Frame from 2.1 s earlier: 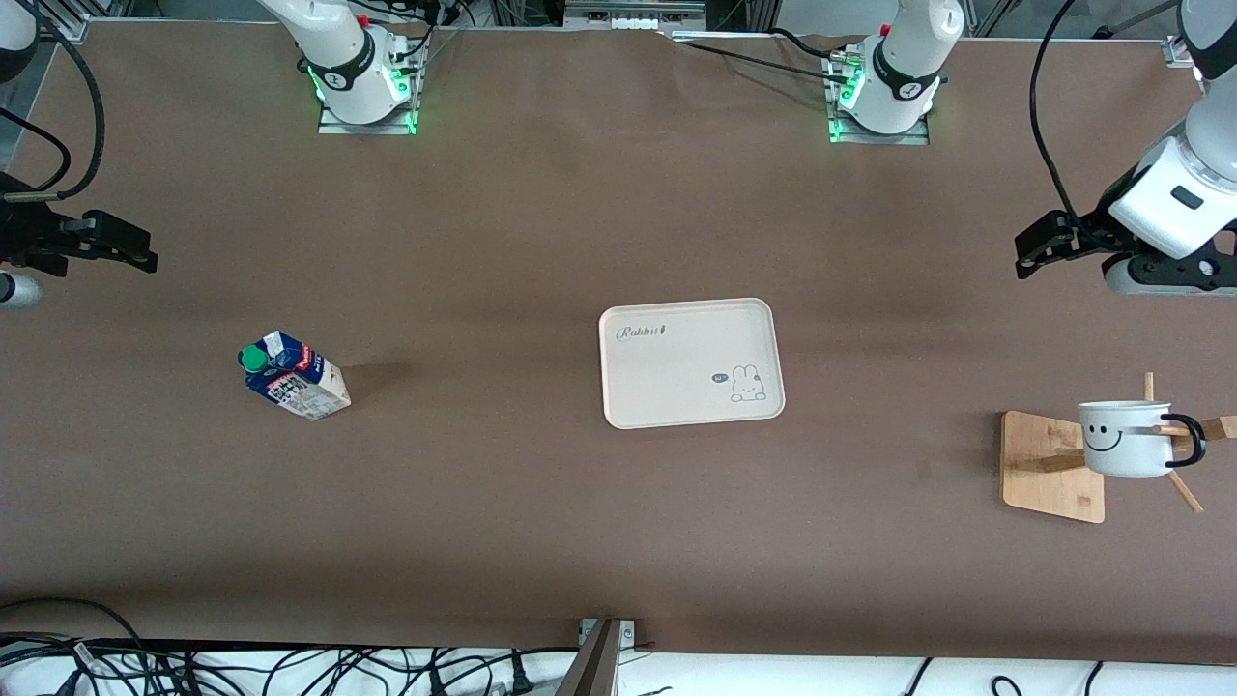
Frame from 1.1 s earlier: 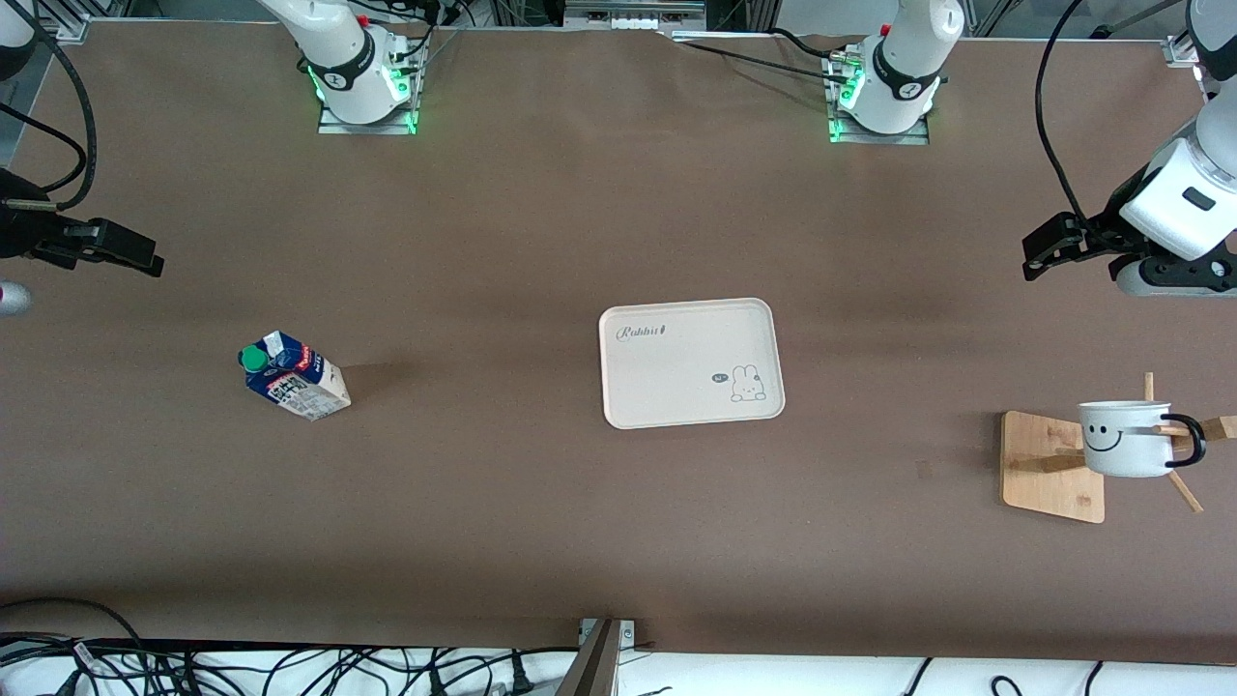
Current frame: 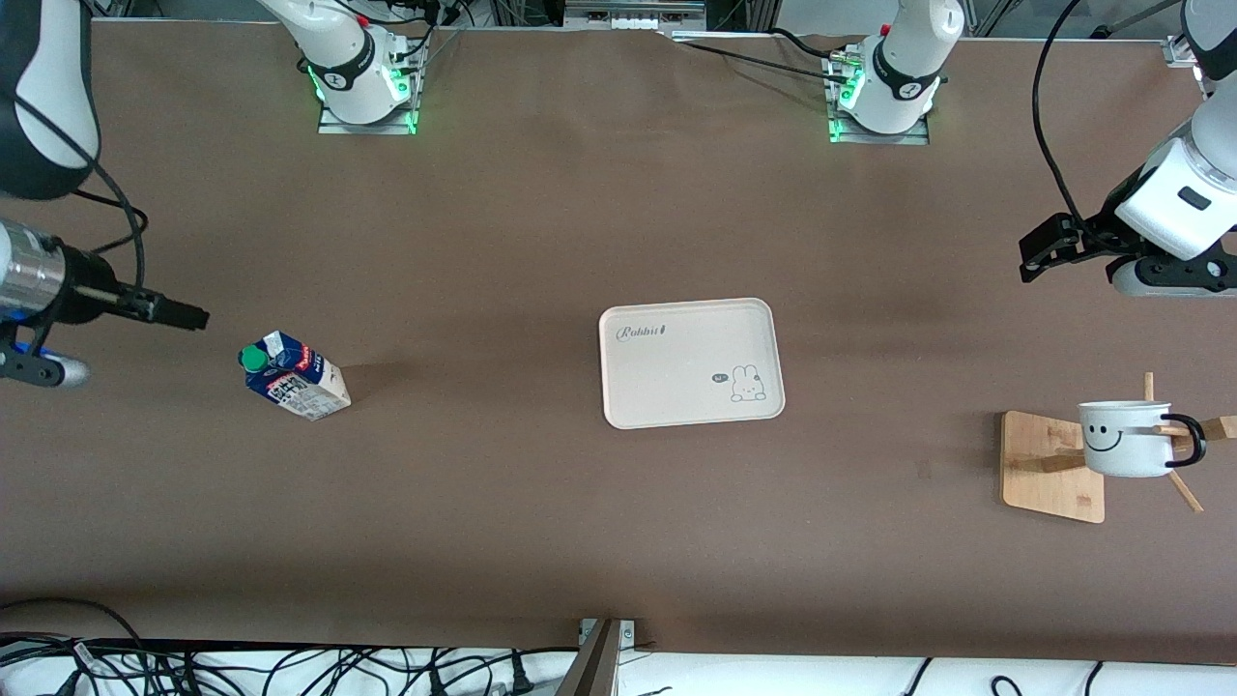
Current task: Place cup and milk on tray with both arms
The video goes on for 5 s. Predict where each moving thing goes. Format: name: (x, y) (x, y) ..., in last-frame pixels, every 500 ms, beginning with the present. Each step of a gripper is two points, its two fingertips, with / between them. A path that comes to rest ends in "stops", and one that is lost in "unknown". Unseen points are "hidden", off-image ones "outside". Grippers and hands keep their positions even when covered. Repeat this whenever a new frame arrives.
blue and white milk carton: (296, 377) (296, 377) (296, 377) (296, 377) (296, 377) (296, 377) (296, 377) (294, 371) (292, 369) (281, 378) (328, 381)
white smiley cup: (1131, 439) (1131, 439) (1131, 439) (1131, 439) (1131, 439) (1131, 439) (1131, 439) (1134, 445) (1113, 453) (1038, 454) (888, 412)
robot's left gripper: (1025, 275)/(1104, 277) (1016, 286)/(1094, 288) (1018, 323)/(1093, 325) (1037, 367)/(1107, 364) (1044, 389)/(1112, 385) (1038, 410)/(1104, 406) (1068, 422)/(1113, 420) (1087, 424)/(1093, 424) (1071, 427)/(1078, 427) (993, 429)/(999, 430) (860, 379)/(866, 380)
robot's right gripper: (135, 301)/(200, 319) (217, 346)/(260, 386) (231, 349)/(274, 389) (220, 341)/(258, 384) (243, 341)/(279, 384) (250, 342)/(285, 385) (250, 340)/(284, 383) (263, 351)/(283, 372) (264, 355)/(280, 370) (244, 360)/(263, 374) (285, 359)/(309, 367)

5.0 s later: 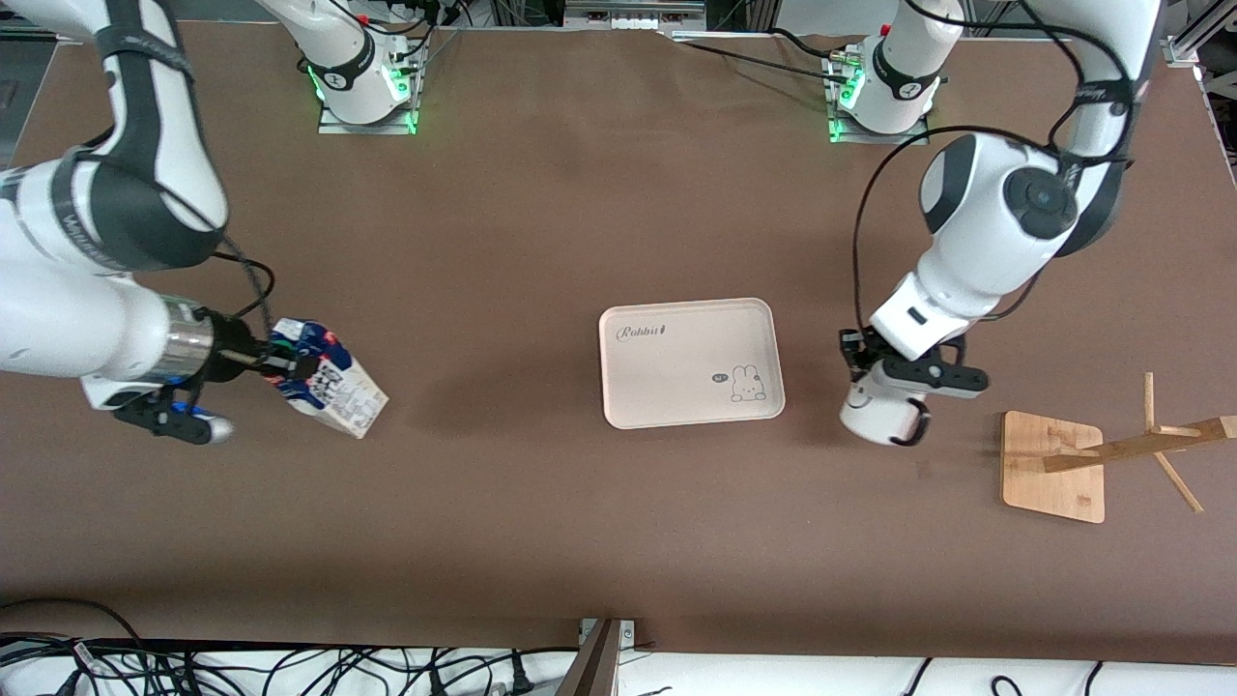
blue and white milk carton: (331, 381) (377, 375) (377, 375) (377, 375) (381, 373) (385, 371) (385, 371) (416, 362) (518, 332) (569, 316) (600, 317)
white smiley cup: (881, 410) (771, 380) (755, 354) (752, 347) (759, 338) stops
robot's left gripper: (854, 377)/(859, 378) (749, 350)/(754, 351) (733, 329)/(737, 330) (726, 328)/(730, 327) (735, 331)/(740, 330) (731, 335)/(736, 333) (727, 353)/(760, 337) (859, 355)/(903, 327) (1017, 292)/(1083, 273) (1034, 260)/(1105, 242) (1021, 258)/(1093, 242)
robot's right gripper: (290, 358)/(315, 366) (339, 355)/(367, 357) (337, 357)/(364, 357) (337, 357)/(365, 356) (342, 355)/(369, 355) (347, 354)/(375, 353) (348, 355)/(375, 355) (361, 351)/(388, 351) (483, 302)/(510, 293) (534, 283)/(558, 270) (568, 306)/(591, 297)

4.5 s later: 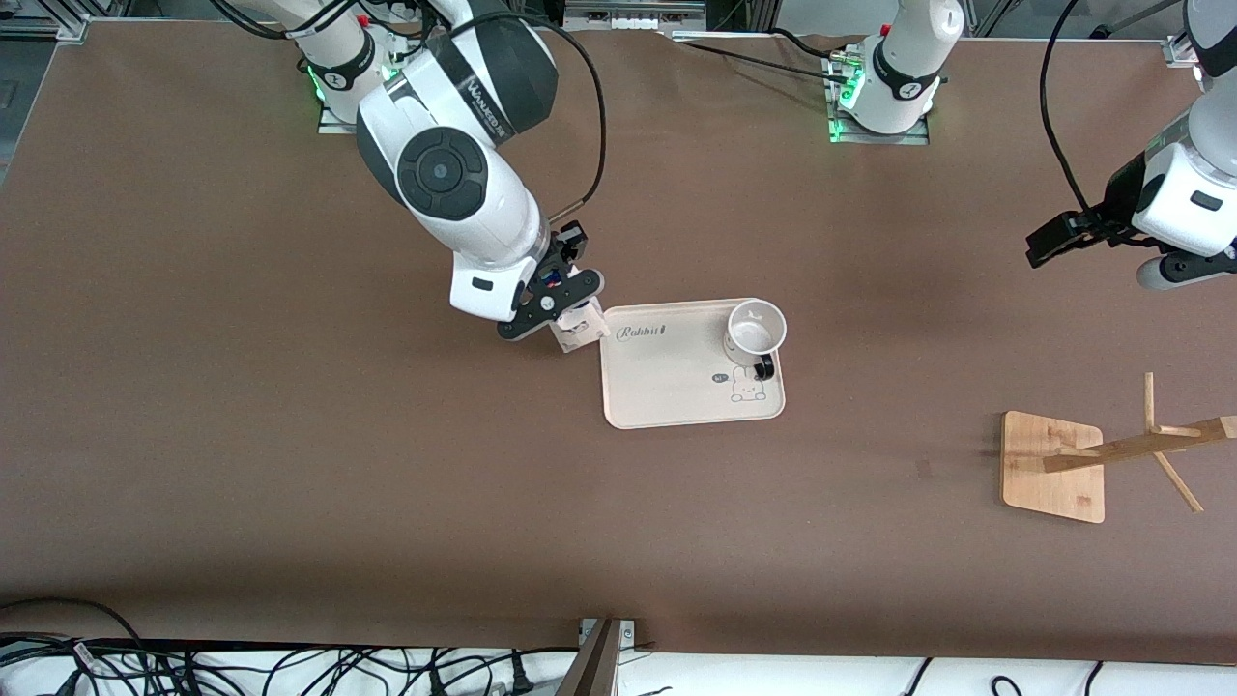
blue and white milk carton: (572, 315) (602, 317) (633, 319) (644, 327) (649, 338) (639, 337) (629, 337) stops
robot's right gripper: (537, 284)/(561, 270) (571, 306)/(594, 297) (606, 286)/(629, 280) (629, 309)/(652, 306) (626, 313)/(649, 310) (608, 322)/(631, 318) (603, 318)/(626, 313) (592, 322)/(631, 314) (586, 321)/(642, 310) (554, 292)/(619, 285) (319, 295)/(391, 301)

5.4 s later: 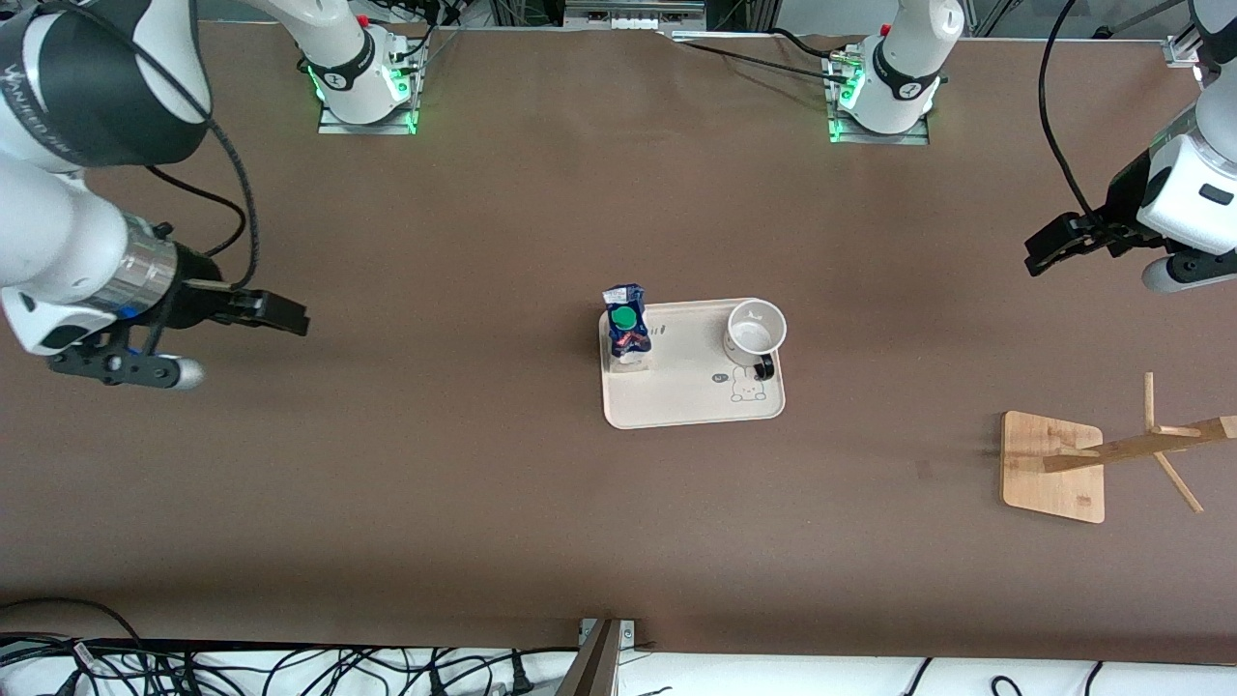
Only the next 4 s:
robot's right gripper: (235, 316)/(304, 326) (115, 320)/(186, 333) (61, 307)/(136, 315) (72, 305)/(146, 311) (51, 299)/(135, 302) (66, 300)/(149, 302) (50, 296)/(131, 301) (39, 282)/(121, 289) (37, 276)/(117, 284)

